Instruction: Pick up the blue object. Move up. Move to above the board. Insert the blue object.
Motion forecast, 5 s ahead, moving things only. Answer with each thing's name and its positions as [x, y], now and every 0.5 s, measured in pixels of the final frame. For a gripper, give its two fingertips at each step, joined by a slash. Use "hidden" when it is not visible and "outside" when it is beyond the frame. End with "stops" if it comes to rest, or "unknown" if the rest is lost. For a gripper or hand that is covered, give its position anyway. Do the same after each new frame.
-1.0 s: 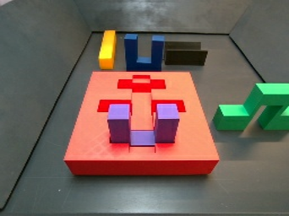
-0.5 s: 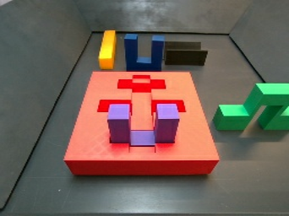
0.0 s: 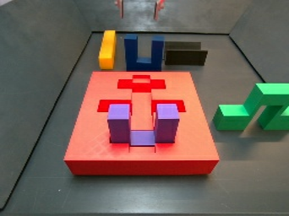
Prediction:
blue U-shaped block: [144, 54] [144, 54] [144, 54] [143, 54] [141, 53] [140, 48] [140, 36] [139, 24] [142, 14] [148, 7] [155, 1]
gripper: [154, 18]/[123, 16] [153, 28]/[121, 25] [146, 40]/[116, 36] [135, 44]/[121, 42] [135, 44]/[121, 42] [132, 43]/[119, 41] [132, 43]/[118, 41] [132, 25]/[118, 24] outside outside outside

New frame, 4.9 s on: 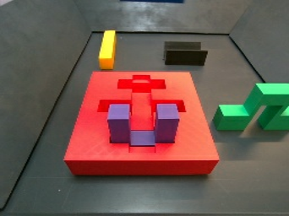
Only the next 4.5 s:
blue U-shaped block: [153, 1] [164, 2] [161, 3] [151, 15] [142, 38] [140, 57] [143, 61] [142, 63] [141, 65] [141, 67]
gripper: outside outside outside outside [130, 26]/[109, 24] [133, 47]/[113, 46] [134, 49]/[115, 49] [133, 50]/[113, 50] [131, 53]/[112, 52] [131, 55]/[112, 55]

